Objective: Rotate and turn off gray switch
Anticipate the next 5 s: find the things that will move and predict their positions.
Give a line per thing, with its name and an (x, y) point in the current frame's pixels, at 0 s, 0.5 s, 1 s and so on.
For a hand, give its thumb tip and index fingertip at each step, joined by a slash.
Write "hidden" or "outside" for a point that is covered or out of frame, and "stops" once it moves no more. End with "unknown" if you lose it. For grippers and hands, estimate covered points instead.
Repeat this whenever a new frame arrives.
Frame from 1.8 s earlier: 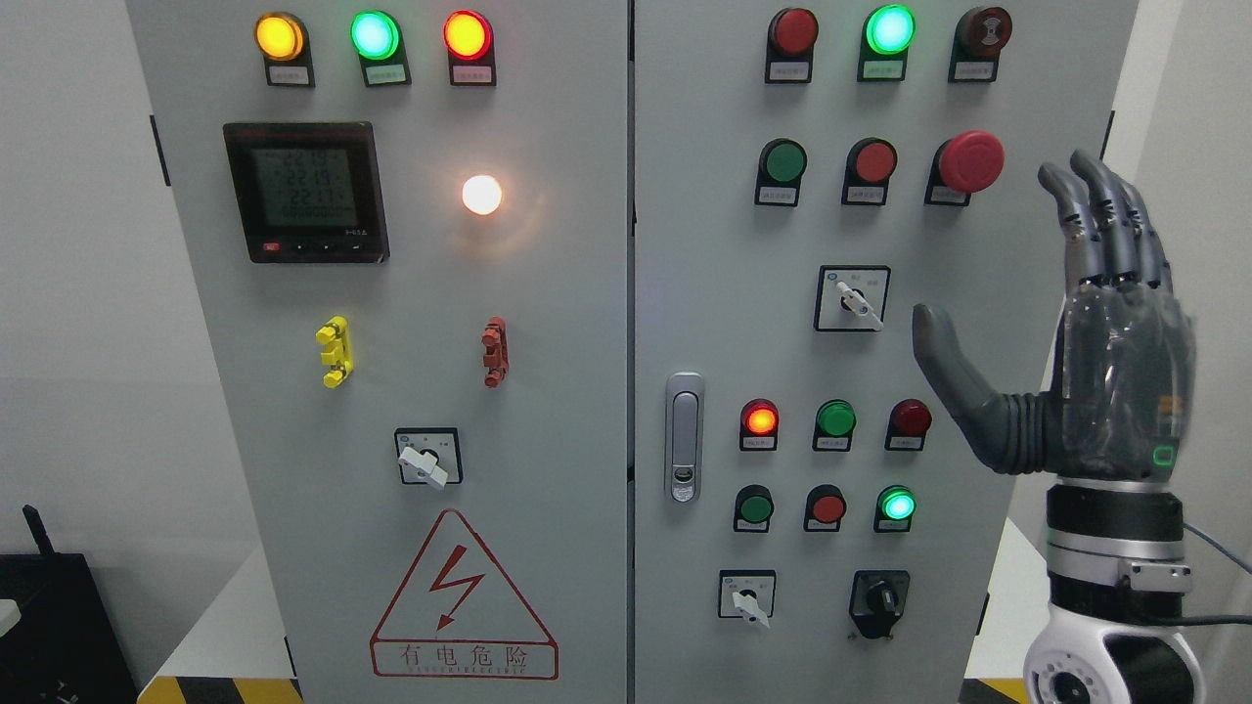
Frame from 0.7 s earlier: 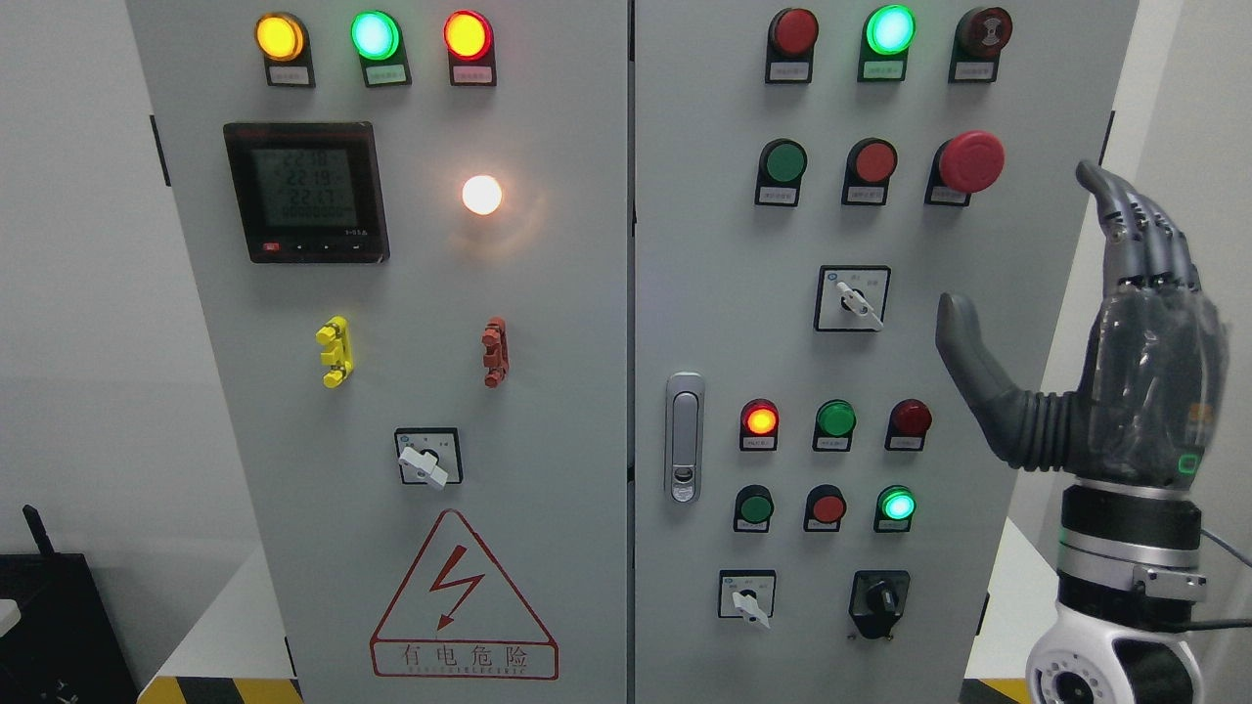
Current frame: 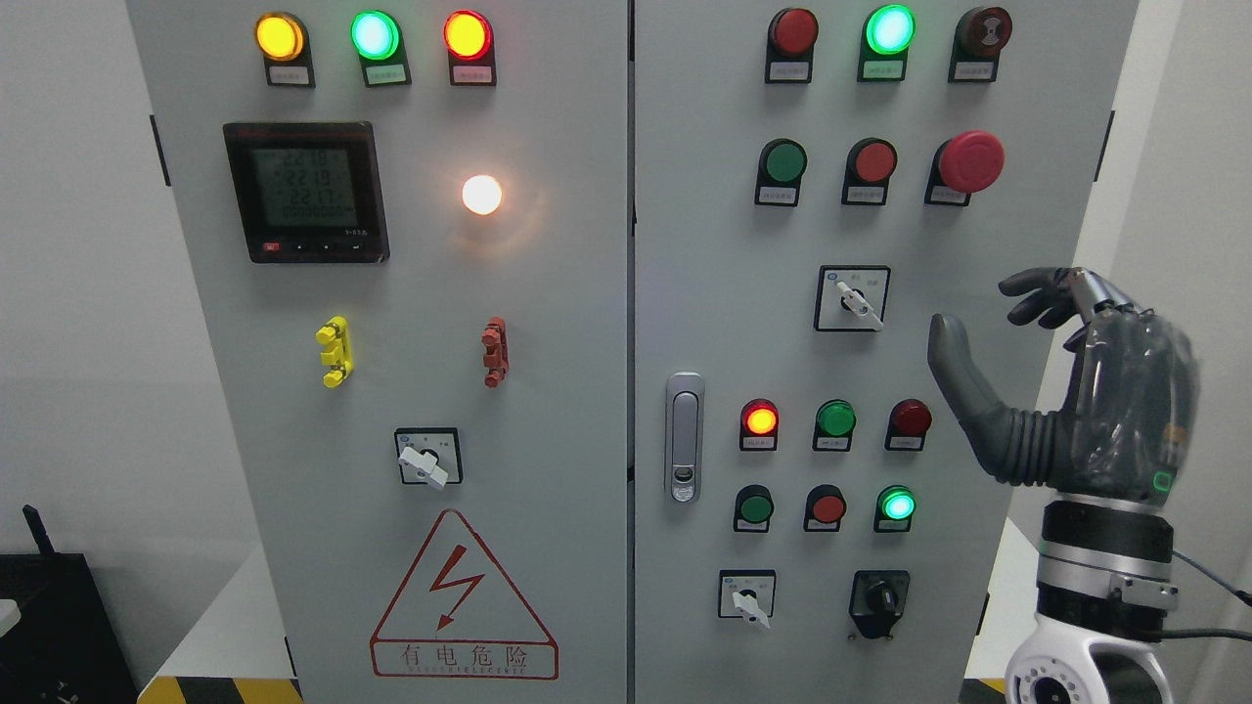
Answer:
gray robot hand: (943, 319)/(1004, 286) (896, 336)/(955, 315) (878, 328)/(937, 310) (856, 320)/(916, 306) (843, 317)/(904, 308) (837, 314)/(898, 308) (835, 311)/(895, 308) stops

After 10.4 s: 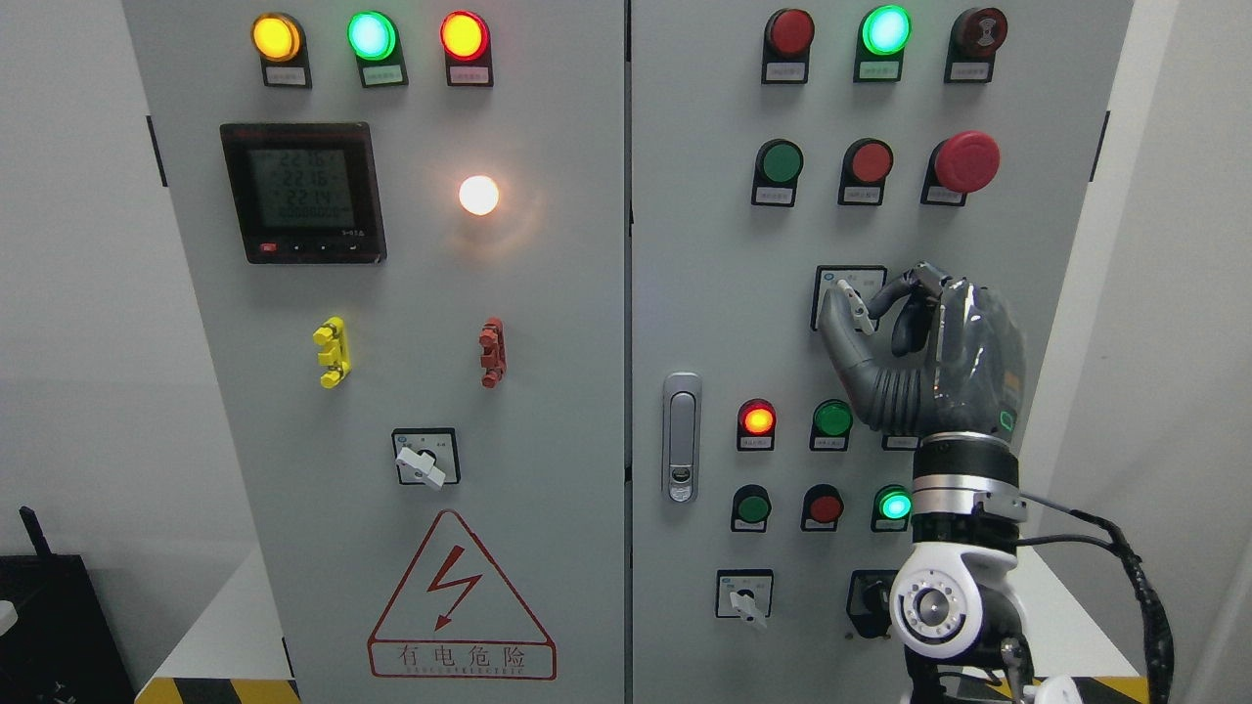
gray robot hand: (831, 291)/(871, 309) (840, 293)/(872, 319) (849, 289)/(874, 323) (840, 290)/(873, 320) (834, 291)/(873, 319) (841, 291)/(878, 318) (854, 290)/(891, 319) (863, 301)/(902, 330) (863, 332)/(901, 346) (850, 413)/(885, 360) (852, 468)/(895, 368)

